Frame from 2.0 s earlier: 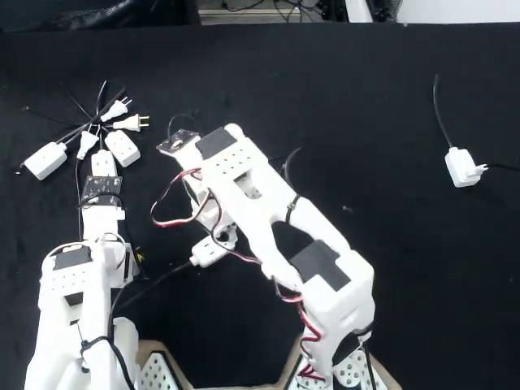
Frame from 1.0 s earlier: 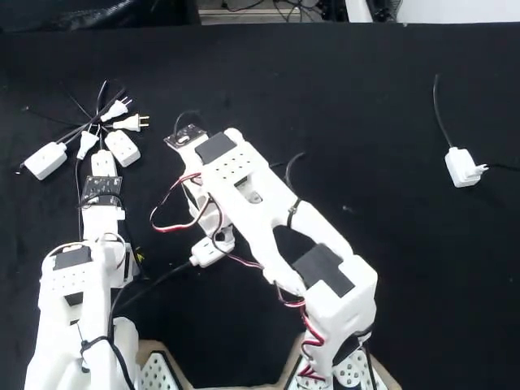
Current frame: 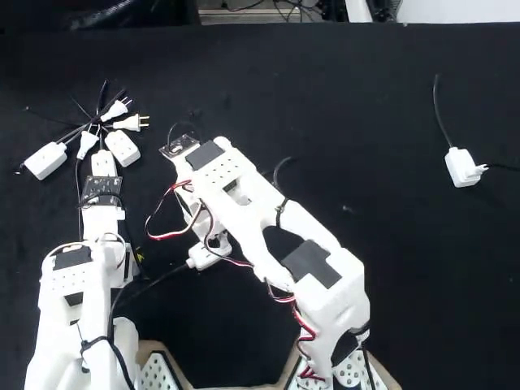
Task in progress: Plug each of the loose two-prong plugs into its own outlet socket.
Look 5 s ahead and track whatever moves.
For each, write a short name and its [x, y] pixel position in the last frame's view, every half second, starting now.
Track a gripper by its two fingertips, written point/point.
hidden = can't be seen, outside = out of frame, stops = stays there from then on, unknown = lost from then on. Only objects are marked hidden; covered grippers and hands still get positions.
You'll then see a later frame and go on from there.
white outlet socket with black cord: [210, 251] [210, 251] [210, 254] [211, 258] [248, 217] [354, 157] [413, 151] hidden hidden hidden hidden
white two-prong plug with black cord: [216, 241] [213, 242] [212, 246] [213, 252] [207, 247] hidden hidden hidden hidden hidden hidden
left gripper: [122, 260]/[144, 259] [122, 260]/[144, 259] [101, 257]/[121, 252] [93, 257]/[114, 250] [93, 257]/[114, 249] [95, 257]/[115, 249] stops
right gripper: [211, 245]/[224, 236] [208, 247]/[220, 237] [209, 254]/[215, 240] [211, 259]/[215, 244] [250, 220]/[257, 208] [353, 163]/[367, 158] [412, 158]/[428, 160] [422, 165]/[436, 171] [419, 165]/[439, 173] [416, 155]/[438, 162] [413, 142]/[436, 148]

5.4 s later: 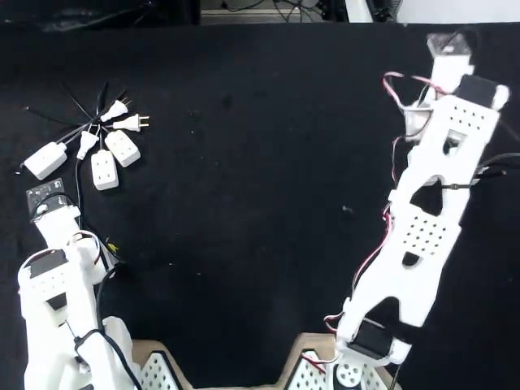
left gripper: [97, 255]/[118, 249] [97, 255]/[118, 249] [97, 255]/[118, 249] [93, 245]/[114, 239] [77, 219]/[101, 212] [62, 192]/[88, 186] [47, 166]/[75, 159] [84, 168]/[115, 167] [90, 169]/[120, 169] [87, 168]/[114, 168] [85, 168]/[109, 168]
right gripper: [411, 132]/[435, 136] [391, 100]/[415, 106] [271, 167]/[292, 163] [255, 195]/[275, 191] [255, 193]/[271, 190] [254, 191]/[267, 190] stops

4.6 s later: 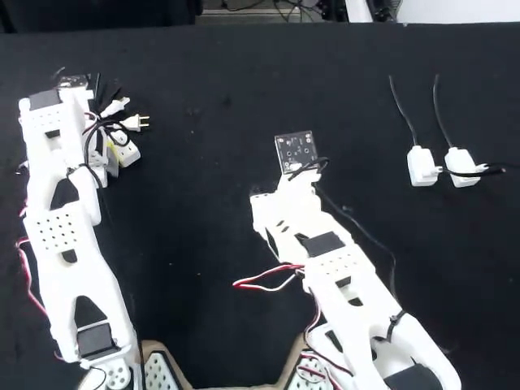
white outlet socket with black cord: [96, 169] [95, 169] [78, 171] hidden hidden hidden hidden hidden hidden [160, 284] [161, 284]
white two-prong plug with black cord: [115, 107] [114, 107] [108, 112] [104, 139] [139, 135] [183, 168] [219, 200] [220, 201] stops
left gripper: [87, 168]/[112, 168] [84, 168]/[108, 168] [68, 171]/[92, 169] [69, 198]/[92, 196] [84, 219]/[106, 223] [103, 239]/[123, 248] [133, 257]/[153, 267] [139, 264]/[160, 275] [145, 271]/[167, 283] [155, 250]/[180, 263] [153, 214]/[185, 227]
right gripper: [253, 189]/[263, 189] [253, 189]/[263, 189] [253, 189]/[263, 189] [253, 189]/[263, 189] [253, 189]/[263, 189] [253, 189]/[263, 189] [253, 189]/[263, 189] [253, 189]/[263, 189] [253, 189]/[263, 189] [260, 186]/[270, 187] [270, 182]/[279, 183]

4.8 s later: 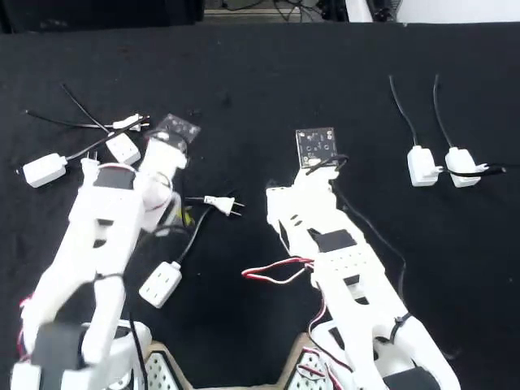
white outlet socket with black cord: [160, 284] [162, 284] [160, 284] [161, 285] [167, 287] [205, 299] [219, 301] [219, 301] [218, 295] [216, 288] [215, 287]
left gripper: [166, 214]/[193, 227] [135, 214]/[175, 227] [104, 259]/[146, 277] [130, 269]/[149, 277] [143, 281]/[153, 285] [180, 294]/[190, 299] [207, 258]/[219, 264] [220, 231]/[232, 237] [180, 235]/[190, 239] [139, 239]/[149, 242] [116, 251]/[164, 248]
right gripper: [270, 182]/[279, 183] [270, 182]/[279, 183] [270, 182]/[279, 183] [270, 182]/[279, 183] [270, 182]/[279, 183] [270, 182]/[279, 183] [298, 175]/[308, 176] [310, 171]/[319, 174] [307, 172]/[317, 174] stops

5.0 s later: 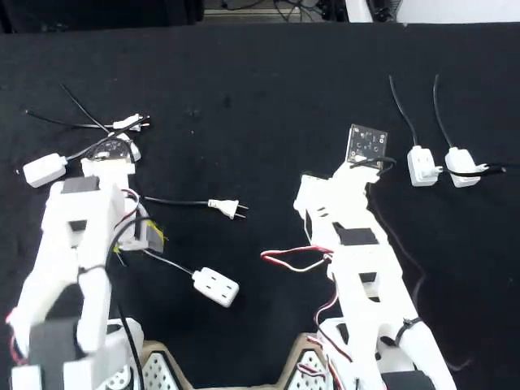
white outlet socket with black cord: [215, 287] [194, 289] [177, 289] [179, 285] [180, 284] [194, 253] [198, 245] stops
left gripper: [116, 251]/[164, 248] [104, 249]/[130, 249] [96, 245]/[106, 246] [97, 245]/[132, 244] [152, 285]/[170, 288] [180, 263]/[191, 267] [136, 221]/[149, 223] [93, 235]/[109, 234] [51, 228]/[68, 224] [62, 193]/[83, 189] [79, 176]/[103, 173]

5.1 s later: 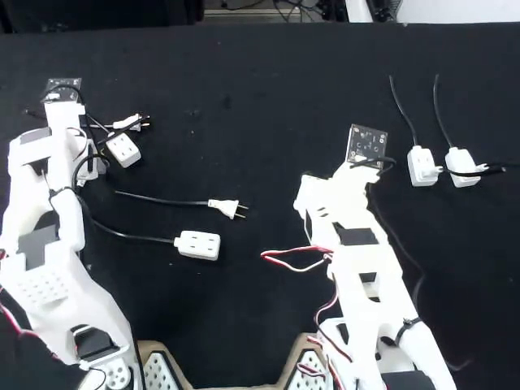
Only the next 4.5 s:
white two-prong plug with black cord: [88, 170] [88, 170] hidden hidden hidden hidden [245, 200] [248, 200] [249, 201] [253, 196]
left gripper: [80, 173]/[105, 171] [80, 172]/[101, 170] [95, 165]/[113, 164] [110, 159]/[126, 158] [124, 152]/[138, 153] [205, 170]/[220, 175] [225, 179]/[243, 185] [157, 192]/[177, 195] [141, 215]/[162, 218] [141, 216]/[162, 220]
right gripper: [305, 172]/[314, 175] [305, 172]/[314, 175] [300, 175]/[310, 177] [294, 177]/[305, 179] [289, 180]/[301, 181] [294, 171]/[311, 172] [294, 169]/[313, 170] [272, 178]/[291, 178] [247, 194]/[266, 191] [247, 195]/[261, 192]

